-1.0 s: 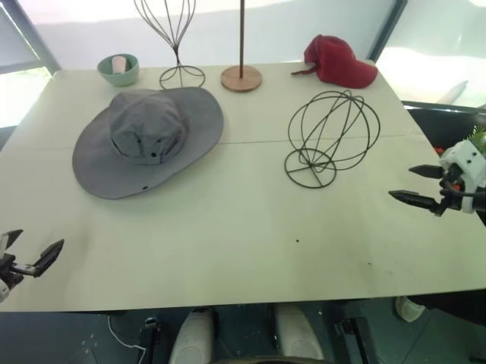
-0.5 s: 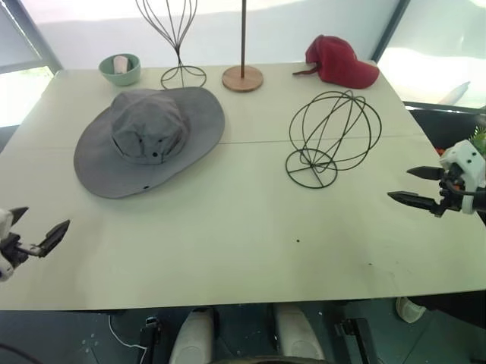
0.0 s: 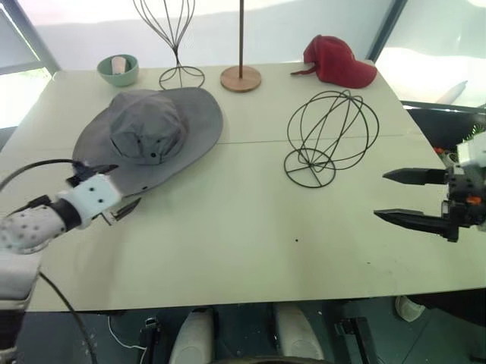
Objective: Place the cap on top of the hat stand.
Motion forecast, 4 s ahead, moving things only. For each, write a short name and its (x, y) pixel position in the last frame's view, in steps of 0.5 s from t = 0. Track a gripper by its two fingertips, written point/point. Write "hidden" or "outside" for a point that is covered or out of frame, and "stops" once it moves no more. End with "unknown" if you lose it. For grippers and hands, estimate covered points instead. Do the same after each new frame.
gray wide-brimmed hat: (149, 140) (159, 138) (154, 129) (259, 29) (331, 46) (337, 115) (339, 155) stops
left gripper: (118, 166)/(141, 198) (153, 155)/(172, 177) (164, 157)/(170, 162) (241, 45)/(246, 50) (290, 60)/(292, 65) (286, 122)/(286, 126) (273, 154)/(273, 160) (226, 130)/(233, 150) (179, 106)/(193, 141)
right gripper: (382, 176)/(374, 212) (384, 163)/(371, 205) (394, 163)/(379, 203) (435, 153)/(411, 187) (464, 163)/(438, 193) (478, 177)/(452, 207) (484, 183)/(461, 213) (484, 173)/(459, 202) (484, 163)/(458, 190)

